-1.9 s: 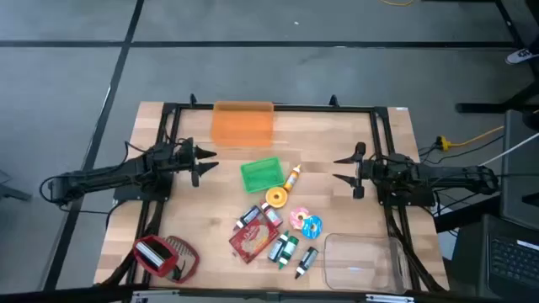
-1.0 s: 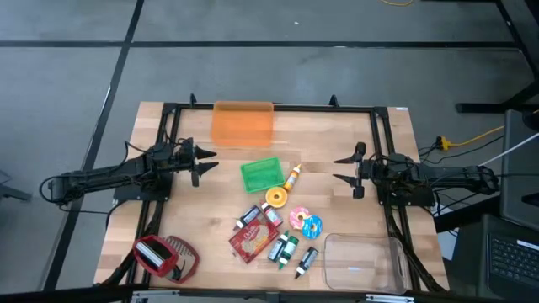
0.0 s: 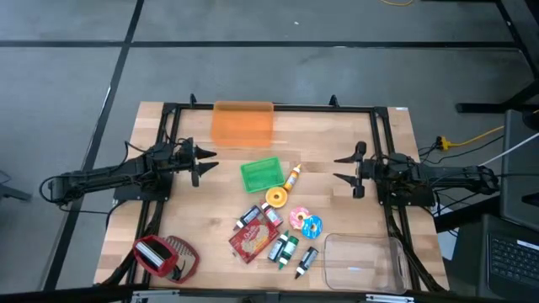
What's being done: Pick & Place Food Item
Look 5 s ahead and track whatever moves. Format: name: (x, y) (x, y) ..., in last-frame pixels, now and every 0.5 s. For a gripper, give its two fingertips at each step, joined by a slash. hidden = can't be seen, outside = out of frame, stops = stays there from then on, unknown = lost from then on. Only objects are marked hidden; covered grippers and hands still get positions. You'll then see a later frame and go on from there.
robot's left gripper: (217, 155)/(219, 163) (215, 146)/(218, 154) (203, 127)/(206, 135) (196, 119)/(200, 126) (191, 114)/(197, 118) (214, 137)/(217, 146) (236, 149)/(236, 160) (269, 182)/(265, 192) (273, 191)/(267, 198) (272, 194)/(265, 200) (274, 198)/(267, 204)
robot's right gripper: (333, 173)/(334, 161) (339, 164)/(340, 152) (340, 154)/(343, 143) (341, 150)/(345, 139) (342, 146)/(347, 136) (342, 146)/(346, 136) (321, 144)/(327, 134) stops

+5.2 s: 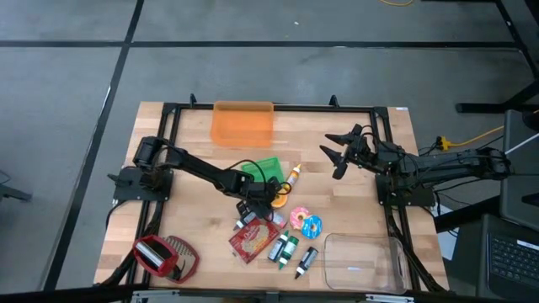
yellow toy donut: (276, 197) (277, 197) (288, 193) (290, 175) (279, 161) (273, 166) (268, 172) (265, 175) (266, 175) (266, 174) (264, 170)
robot's left gripper: (274, 198)/(266, 204) (276, 197)/(272, 200) (287, 198)/(287, 199) (285, 177)/(285, 177) (272, 166)/(272, 166) (264, 172)/(264, 173) (263, 173)/(262, 179) (270, 160)/(269, 174) (268, 165)/(265, 177) (268, 178)/(268, 178) (265, 172)/(265, 172)

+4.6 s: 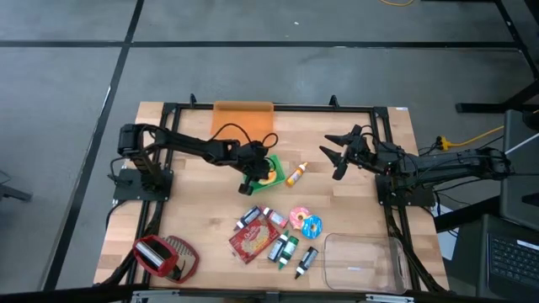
pink frosted toy donut: (299, 218) (299, 218) (299, 218) (299, 218) (299, 218) (299, 218) (299, 218) (294, 213) (292, 198) (289, 181) (280, 169)
blue frosted toy donut: (312, 227) (312, 227) (312, 227) (312, 227) (312, 227) (312, 227) (312, 227) (309, 222) (306, 216) (303, 212) (302, 212)
robot's left gripper: (268, 179)/(268, 179) (266, 169)/(266, 169) (275, 177)/(274, 178) (288, 192)/(283, 201) (296, 209)/(289, 215) (297, 213)/(289, 217) (297, 219)/(290, 221) (295, 214)/(294, 215) (283, 203)/(282, 203) (283, 177)/(283, 178) (278, 167)/(277, 168)

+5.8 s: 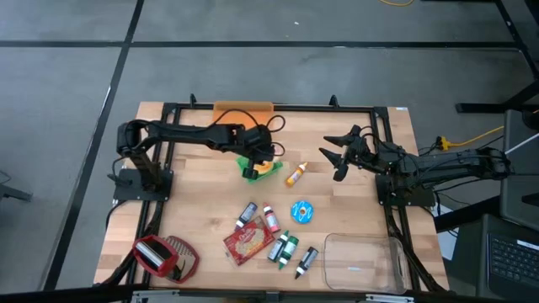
blue frosted toy donut: (302, 212) (302, 212) (302, 212) (302, 212) (302, 212) (302, 212) (302, 212) (302, 212) (302, 212) (301, 209) (300, 201)
robot's left gripper: (268, 158)/(268, 158) (262, 160)/(262, 160) (260, 164)/(260, 165) (261, 163)/(259, 168) (264, 161)/(261, 171) (281, 186)/(275, 195) (293, 199)/(286, 206) (301, 208)/(293, 214) stops
robot's right gripper: (319, 148)/(324, 138) (319, 148)/(324, 137) (319, 148)/(324, 138) (319, 148)/(324, 138) (319, 149)/(324, 138) (319, 148)/(324, 138) (319, 148)/(324, 138) (321, 146)/(326, 136) (336, 158)/(339, 145) (342, 158)/(344, 146) (342, 160)/(344, 147)

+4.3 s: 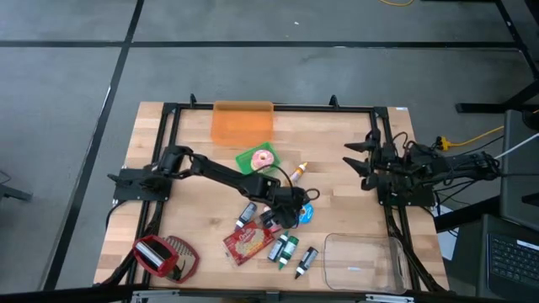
blue frosted toy donut: (302, 212) (301, 204) (300, 196) (299, 188) (287, 176) (275, 164) (264, 152) stops
robot's left gripper: (300, 215)/(291, 220) (302, 209)/(294, 215) (298, 211)/(294, 214) (294, 188)/(293, 188) (273, 156)/(273, 157) (265, 154)/(265, 154) (261, 155)/(261, 156) (260, 159)/(260, 162) (262, 152)/(259, 164) (264, 146)/(261, 158) (266, 175)/(262, 187)

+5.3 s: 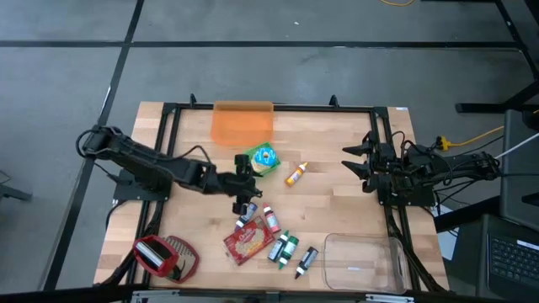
robot's left gripper: (263, 178)/(263, 191) (248, 201)/(249, 214) (242, 233)/(240, 246) (240, 233)/(240, 246) (242, 231)/(244, 243) (232, 229)/(235, 238) (226, 229)/(230, 237) (230, 232)/(234, 238) (234, 237)/(238, 243) (235, 237)/(237, 242) (237, 241)/(237, 242)

